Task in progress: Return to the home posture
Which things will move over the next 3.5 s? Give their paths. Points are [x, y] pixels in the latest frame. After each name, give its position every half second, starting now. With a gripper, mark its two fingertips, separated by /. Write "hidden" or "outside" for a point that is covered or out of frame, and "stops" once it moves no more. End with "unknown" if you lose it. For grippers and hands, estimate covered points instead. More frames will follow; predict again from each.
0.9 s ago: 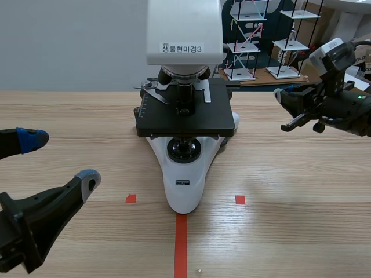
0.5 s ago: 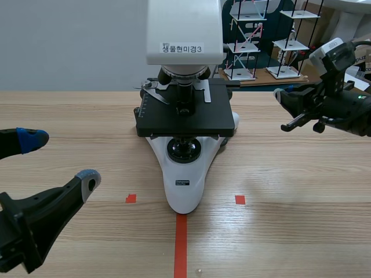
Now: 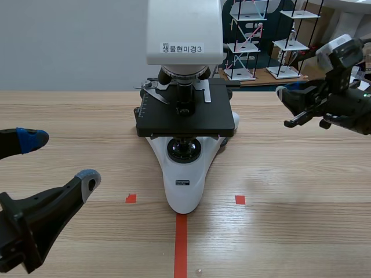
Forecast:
robot's right gripper: [286, 91]/[294, 87] [285, 112]/[327, 94] [277, 144]/[329, 115] [284, 168]/[339, 131] stops

